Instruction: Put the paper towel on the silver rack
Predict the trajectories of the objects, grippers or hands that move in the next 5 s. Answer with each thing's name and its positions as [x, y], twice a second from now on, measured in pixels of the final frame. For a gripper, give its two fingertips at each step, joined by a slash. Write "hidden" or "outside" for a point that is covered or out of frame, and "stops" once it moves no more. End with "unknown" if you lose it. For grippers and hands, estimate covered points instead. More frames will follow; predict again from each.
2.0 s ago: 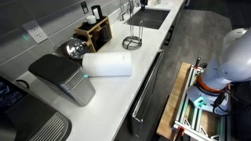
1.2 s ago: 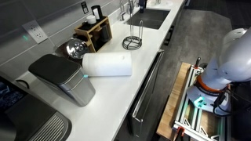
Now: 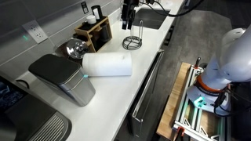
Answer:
white paper towel roll: [107, 64] [107, 64] [107, 64] [107, 64] [107, 64] [106, 64] [107, 64] [107, 64] [107, 63] [110, 61] [118, 57]
gripper: [129, 29]/[125, 30] [131, 41]/[126, 39] [134, 50]/[127, 47] [133, 57]/[127, 52] [134, 61]/[128, 55] [132, 64]/[126, 57] [131, 64]/[126, 57] [129, 63]/[124, 56] [128, 60]/[125, 56] [129, 56]/[127, 53] [136, 49]/[134, 46]

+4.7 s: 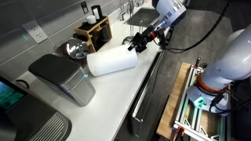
white paper towel roll: [112, 60] [121, 55] [130, 50] [132, 44] [128, 44] [124, 46] [122, 48] stops
gripper: [131, 55]/[129, 51] [139, 46]/[136, 44] [143, 35]/[140, 35] [139, 25]/[137, 28] [132, 27]/[130, 32] [125, 23]/[123, 32] [122, 13]/[118, 24] [126, 13]/[118, 20] [129, 19]/[121, 24] [127, 22]/[119, 27] [128, 24]/[121, 29]

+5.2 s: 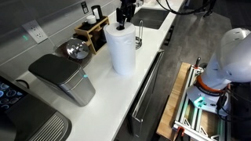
white paper towel roll: [122, 48] [126, 45] [136, 41] [139, 33] [148, 16] [148, 2] [144, 1] [142, 0] [142, 0] [141, 0] [139, 0]
gripper: [127, 26]/[122, 30] [130, 23]/[127, 26] [138, 15]/[136, 17] [138, 11]/[136, 13] outside outside outside outside outside outside outside

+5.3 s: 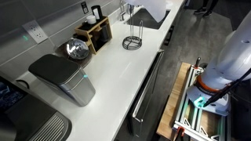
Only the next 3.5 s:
white paper towel roll: [137, 0] [136, 0] [135, 0] [136, 2] [136, 14] [135, 21] stops

